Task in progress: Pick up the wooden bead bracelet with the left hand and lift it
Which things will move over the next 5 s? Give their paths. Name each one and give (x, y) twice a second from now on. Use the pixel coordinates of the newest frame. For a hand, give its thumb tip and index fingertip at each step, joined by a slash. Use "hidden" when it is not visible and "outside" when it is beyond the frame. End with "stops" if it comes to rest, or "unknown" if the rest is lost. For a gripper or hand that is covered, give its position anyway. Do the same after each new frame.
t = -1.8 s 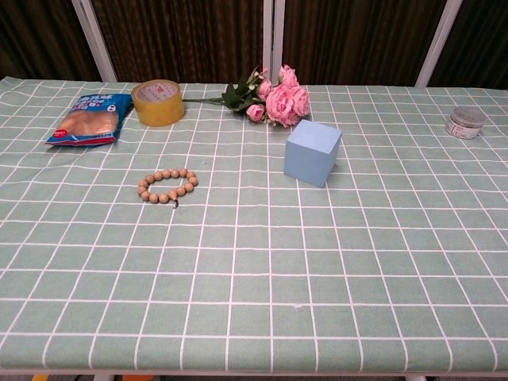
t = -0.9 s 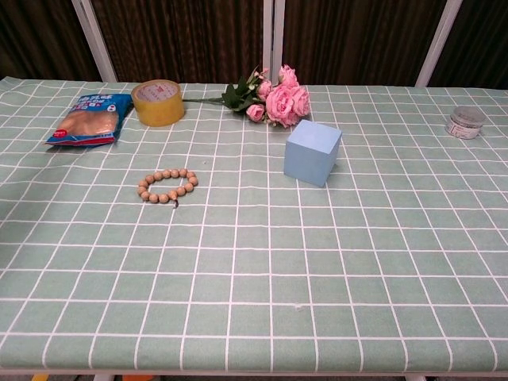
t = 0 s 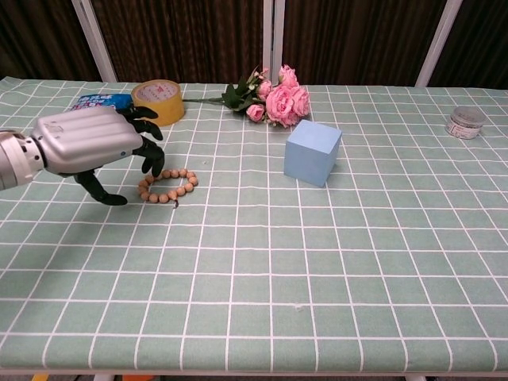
wooden bead bracelet: (167, 186) (173, 186) (178, 185) (179, 185) (170, 183) (166, 178) (160, 168) (152, 146) (144, 113) (134, 112) (131, 122)
left robot hand: (125, 202)/(156, 175) (134, 204)/(160, 180) (143, 207)/(167, 185) (155, 207)/(174, 188) (159, 200)/(166, 190) (157, 183)/(164, 180) (154, 155)/(158, 160) (143, 125)/(145, 141) (119, 66)/(141, 100) (122, 65)/(129, 100) (133, 90)/(126, 110)

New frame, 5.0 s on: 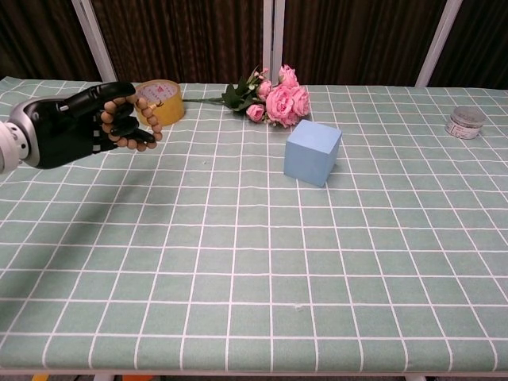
wooden bead bracelet: (131, 122) (133, 124) (138, 123) (140, 122) (139, 125) (138, 128) (137, 129) (134, 128) (136, 128) (145, 128) (151, 121)
left robot hand: (133, 90)/(126, 110) (129, 94)/(126, 111) (121, 94)/(133, 112) (116, 86)/(137, 111) (121, 88)/(135, 114) (129, 95)/(133, 117) (131, 104)/(132, 117) (126, 104)/(130, 117) (126, 103)/(133, 118) (126, 113)/(153, 121) (122, 112)/(163, 115)

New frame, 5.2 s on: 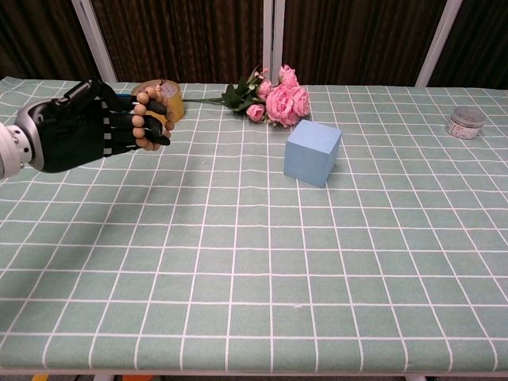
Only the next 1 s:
wooden bead bracelet: (153, 118) (152, 124) (154, 154)
left robot hand: (121, 110)/(166, 112) (120, 114)/(164, 121) (142, 176)/(164, 153)

